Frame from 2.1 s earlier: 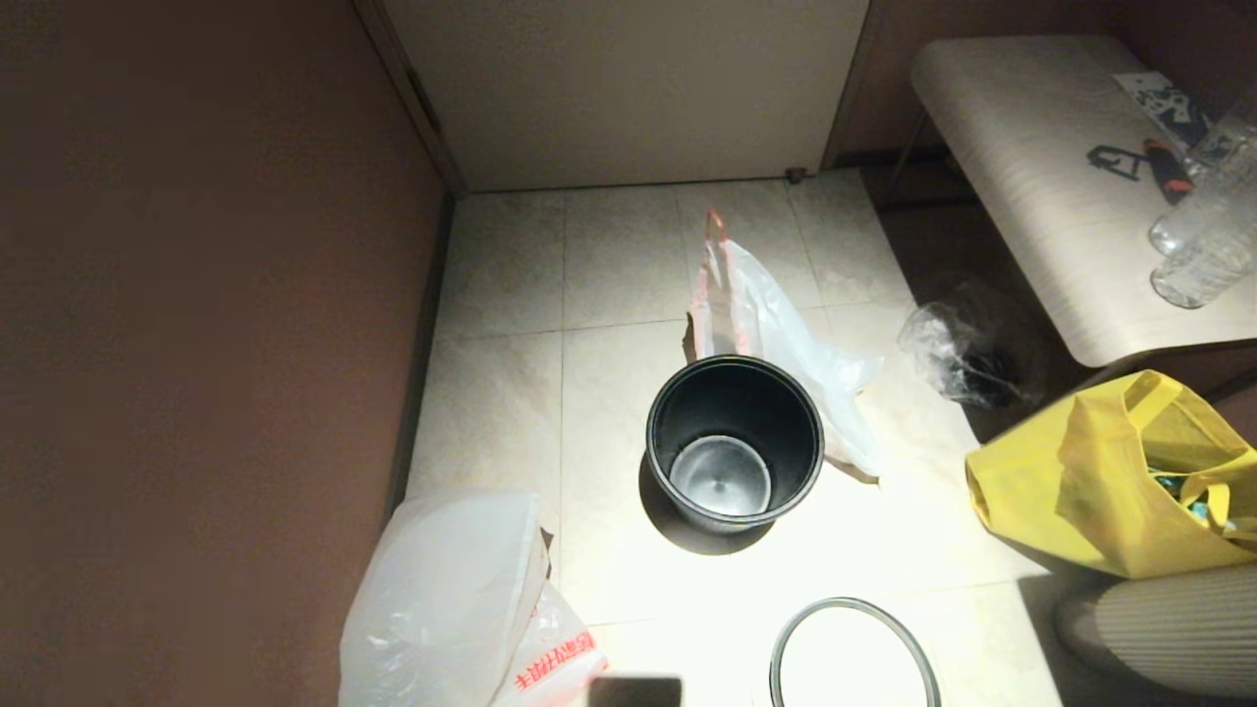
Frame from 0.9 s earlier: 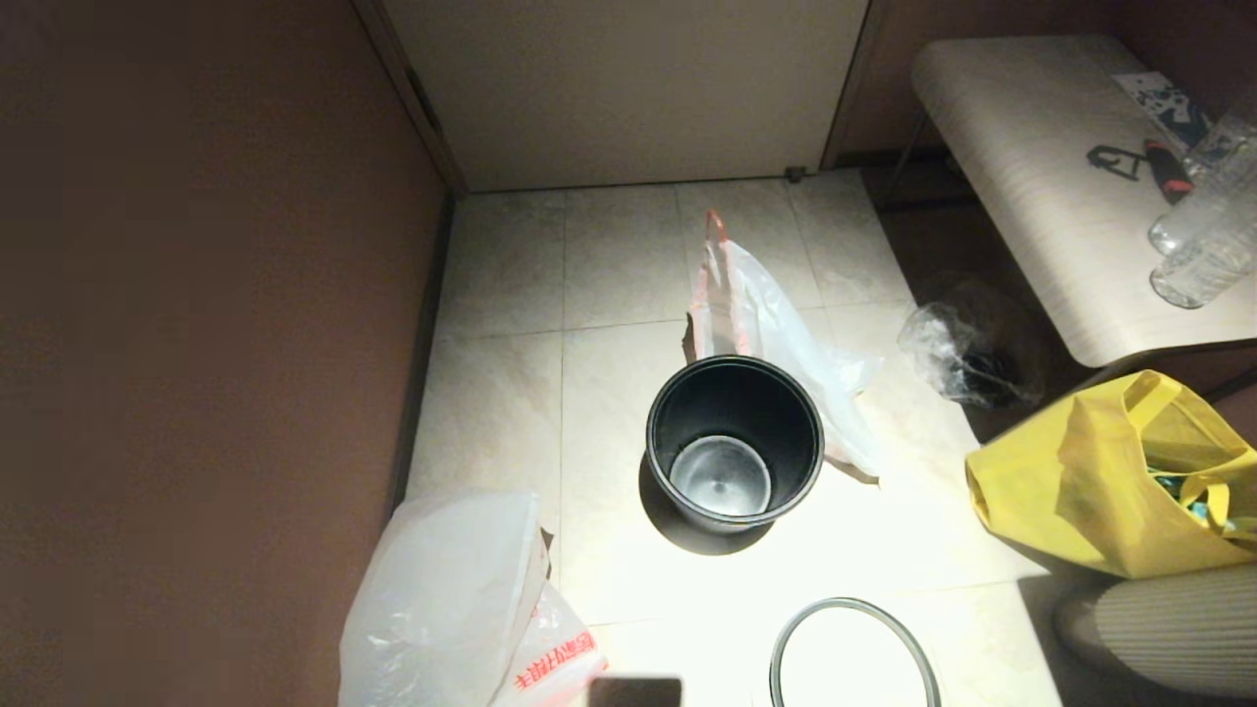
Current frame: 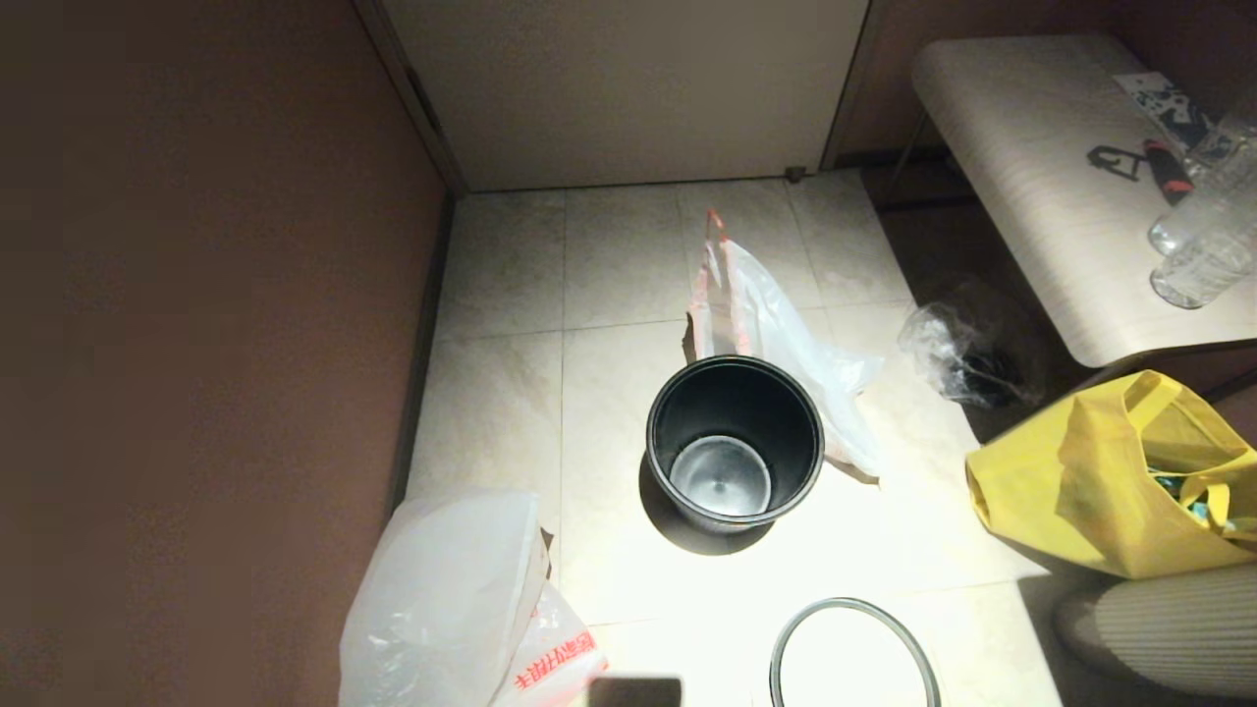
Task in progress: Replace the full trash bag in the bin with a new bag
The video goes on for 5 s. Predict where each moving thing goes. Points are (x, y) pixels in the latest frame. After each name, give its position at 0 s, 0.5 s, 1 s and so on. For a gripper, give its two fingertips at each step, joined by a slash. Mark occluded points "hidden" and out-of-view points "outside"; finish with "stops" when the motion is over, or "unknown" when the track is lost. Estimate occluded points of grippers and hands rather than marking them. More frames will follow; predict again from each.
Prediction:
robot's left gripper: outside outside outside outside (36, 670)/(38, 671) (270, 597)/(271, 598) (411, 601)/(412, 601) (477, 536)/(503, 545) (472, 517)/(528, 536) (487, 493)/(549, 516) (496, 513)/(531, 526)

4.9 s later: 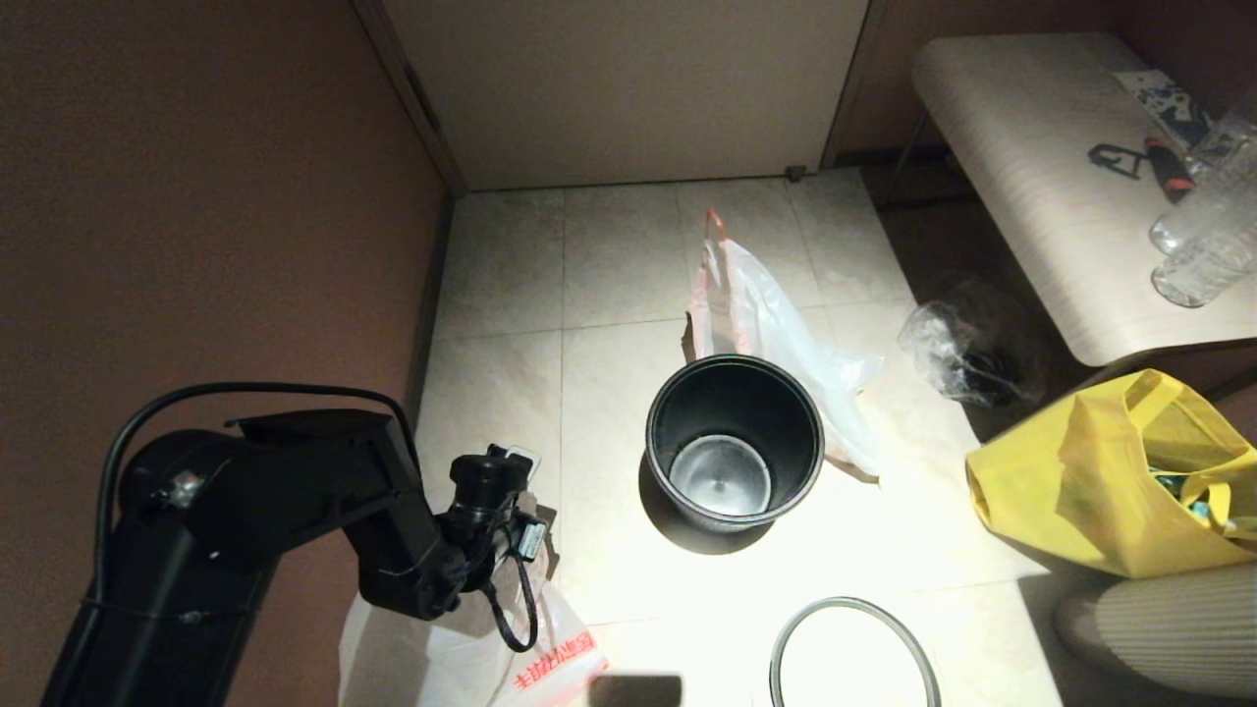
white plastic bag with red print: (464, 617) (477, 616) (507, 593) (504, 542) (531, 554) (642, 530) (680, 487) stops
robot's left gripper: (493, 506)/(537, 523) (507, 525)/(508, 526) (484, 537)/(486, 537) (468, 552)/(470, 553) (632, 416)/(635, 416) (786, 417)/(788, 418) (749, 406)/(750, 407) (749, 440)/(750, 441) (738, 456)/(739, 456) (717, 467)/(718, 468) (721, 479)/(728, 485)

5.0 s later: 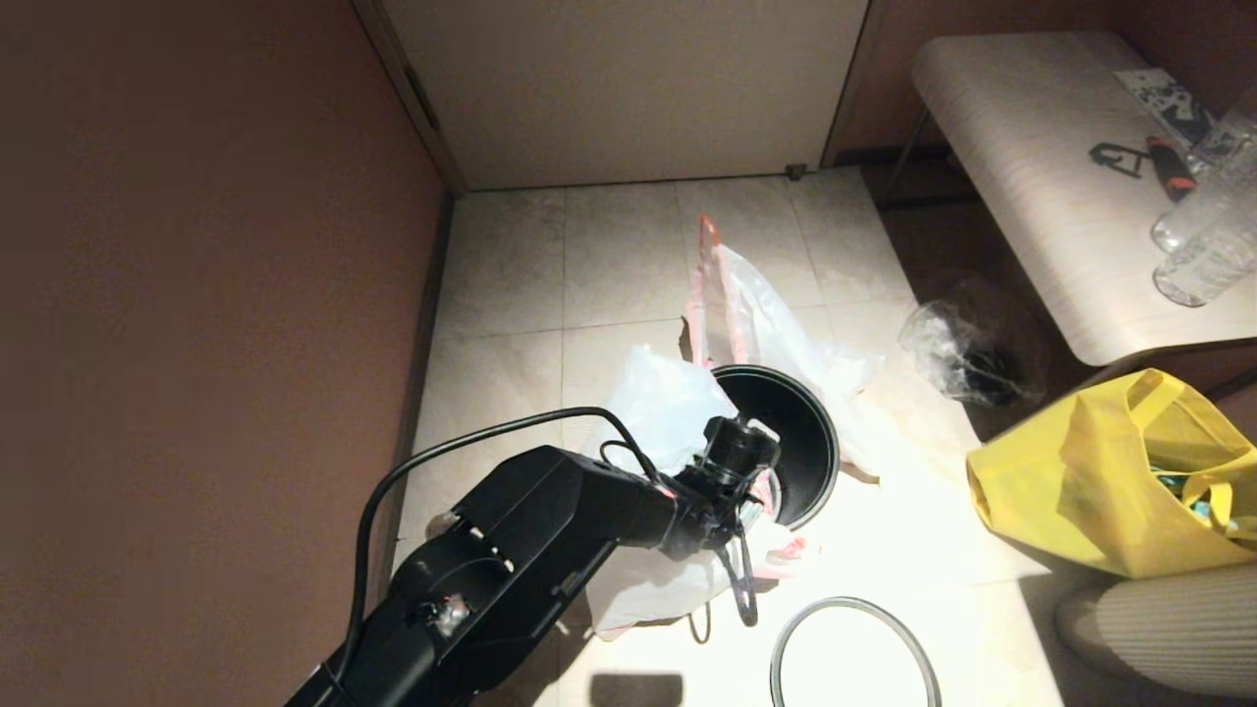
white plastic bag with red print: (676, 493) (678, 492) (680, 492) (680, 494) (680, 495) (680, 495) (680, 496) (682, 498) (700, 518) (709, 532) (712, 535)
robot's left gripper: (721, 479)/(728, 485) (729, 447)/(771, 475) (728, 445)/(795, 475) (662, 392)/(740, 397) (604, 356)/(674, 347) (599, 379)/(666, 371) (623, 395)/(661, 392) (645, 401)/(646, 401) (701, 452)/(702, 452) (732, 489)/(734, 489) (738, 472)/(739, 472)

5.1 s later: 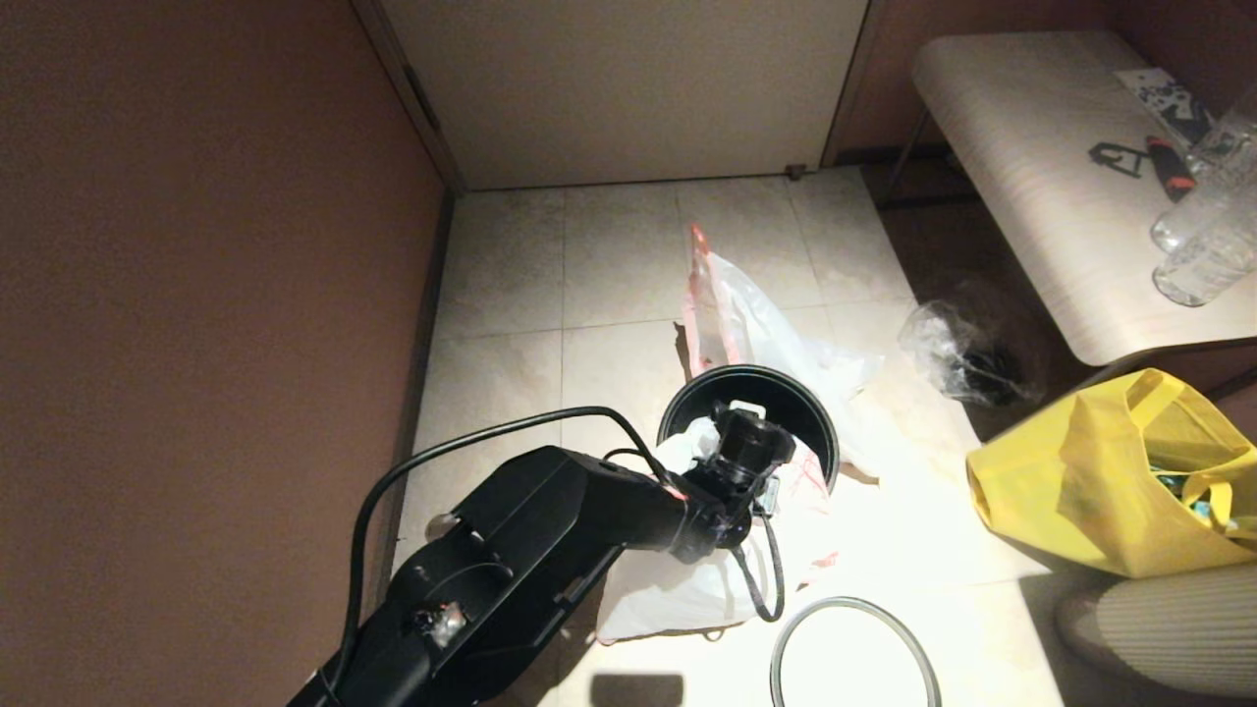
robot's left gripper: (737, 470)/(738, 471) (727, 466)/(728, 466) (708, 445)/(746, 456) (687, 473)/(755, 492) (749, 474)/(777, 481) (745, 474)/(746, 474) (716, 461)/(717, 461) (761, 441)/(762, 442) (673, 518)/(674, 518) (587, 532)/(600, 534) (581, 524)/(620, 547)

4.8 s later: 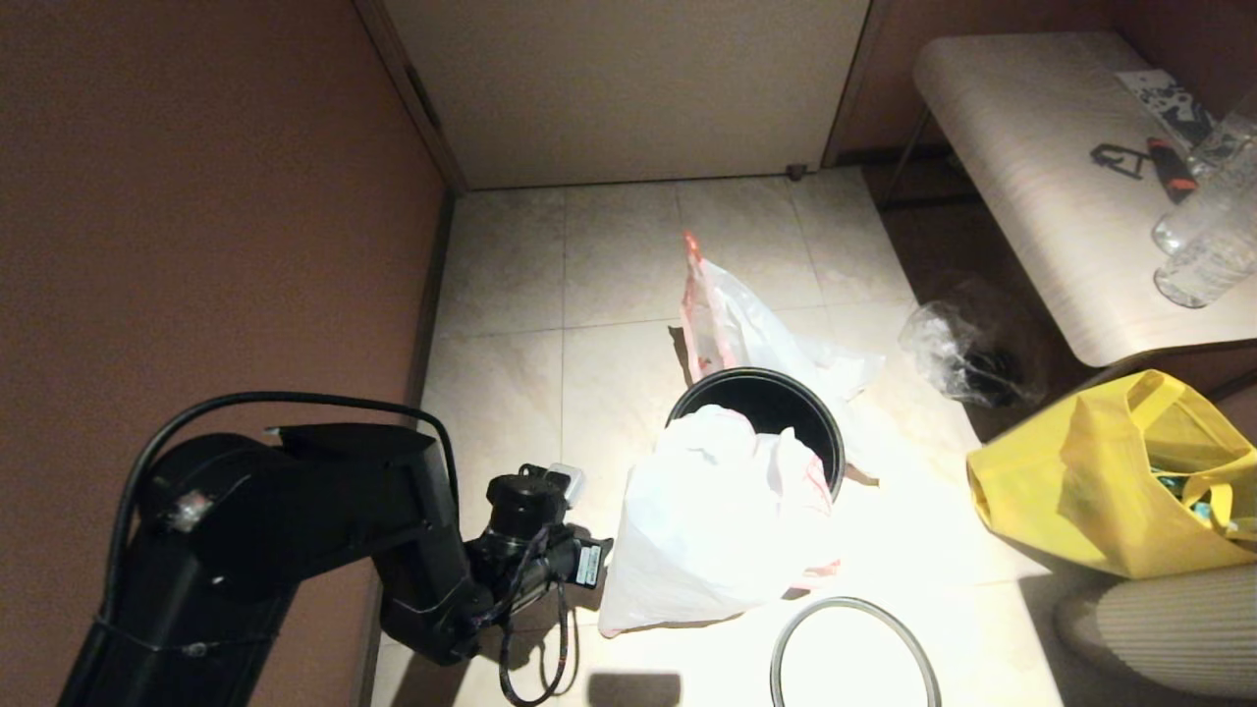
robot's left gripper: (576, 532)/(612, 543) (593, 536)/(635, 570) (601, 548)/(644, 594) (616, 551)/(660, 601) (611, 539)/(658, 586) (597, 521)/(645, 563) (615, 532)/(659, 577) (622, 537)/(664, 583) (636, 553)/(648, 566) (631, 553)/(631, 553) (621, 554)/(622, 555)

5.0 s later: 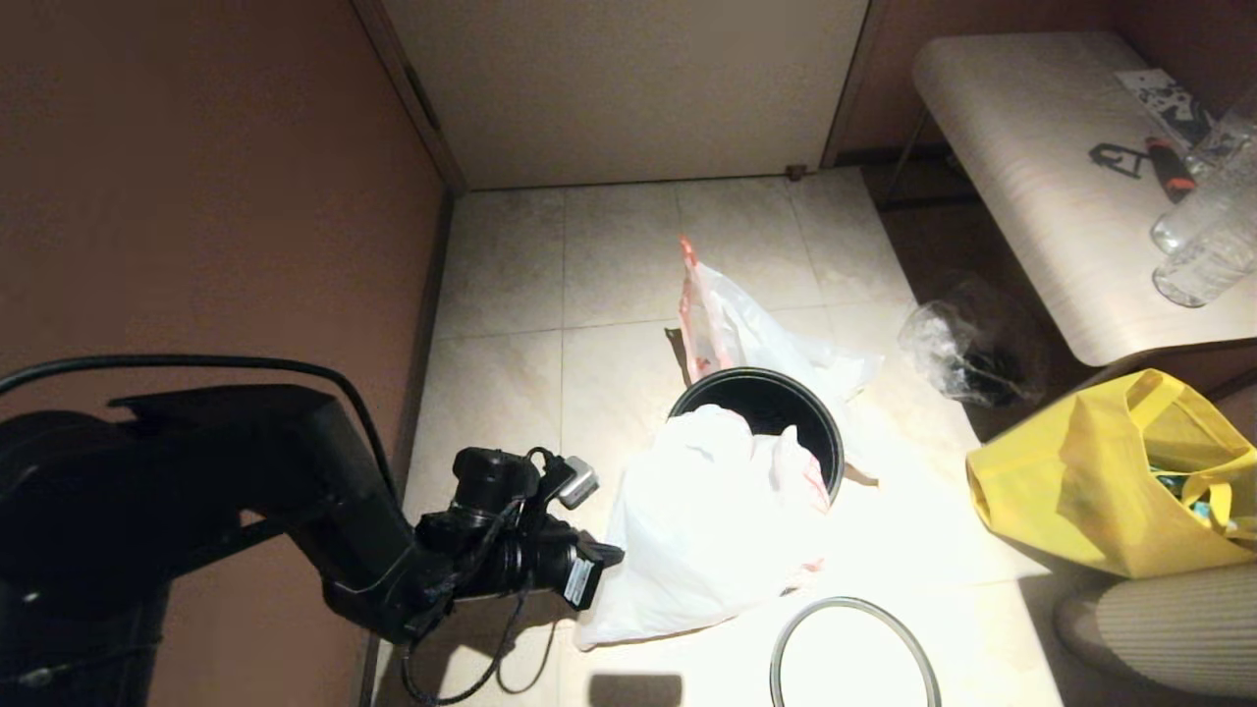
white plastic bag with red print: (703, 532) (717, 524) (717, 524) (717, 524) (717, 524) (717, 524) (713, 522) (708, 513) (714, 503) (727, 508) (733, 508)
robot's left gripper: (621, 554)/(622, 555) (653, 557)/(654, 558) (637, 523)/(641, 525) (634, 541)/(678, 546) (633, 535)/(693, 531) (651, 537)/(686, 535) (672, 540)/(673, 540) (695, 502)/(696, 502) (760, 403)/(761, 402) (774, 423)/(775, 423) (770, 442)/(771, 442)

